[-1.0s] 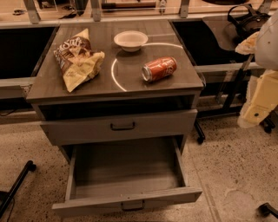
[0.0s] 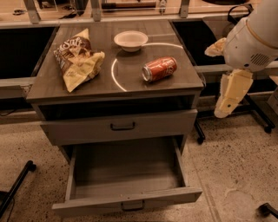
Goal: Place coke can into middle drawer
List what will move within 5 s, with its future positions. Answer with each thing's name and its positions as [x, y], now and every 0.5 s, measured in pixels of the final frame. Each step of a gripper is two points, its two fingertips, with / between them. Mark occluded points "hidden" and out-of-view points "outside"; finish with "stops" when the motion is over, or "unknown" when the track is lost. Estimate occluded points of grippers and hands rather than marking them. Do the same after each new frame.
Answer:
red coke can: [159, 69] [159, 69] [159, 69] [159, 69] [159, 69] [160, 70] [163, 73] [165, 74] [170, 76] [169, 85] [166, 97]
robot gripper: [206, 52]/[219, 115] [199, 48]/[214, 108] [184, 42]/[202, 97] [169, 40]/[189, 90] [158, 43]/[178, 89] [152, 50]/[168, 87] [152, 65]/[159, 82] [154, 65]/[161, 83] [159, 67]/[166, 87] [158, 75]/[164, 95] [155, 87]/[161, 107]

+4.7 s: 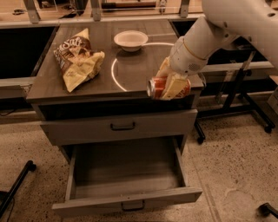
red coke can: [169, 88] [165, 101] [161, 114] [158, 127] [157, 141] [155, 143] [151, 153] [147, 165] [145, 169] stops
robot gripper: [157, 78]/[164, 98] [154, 92]/[159, 111] [151, 105]/[155, 124] [149, 119]/[152, 137] [148, 133]/[149, 150] [147, 135]/[148, 152] [144, 145]/[144, 160] [141, 157]/[139, 171] [139, 161]/[137, 175] [138, 163]/[136, 174] [139, 161]/[136, 172]

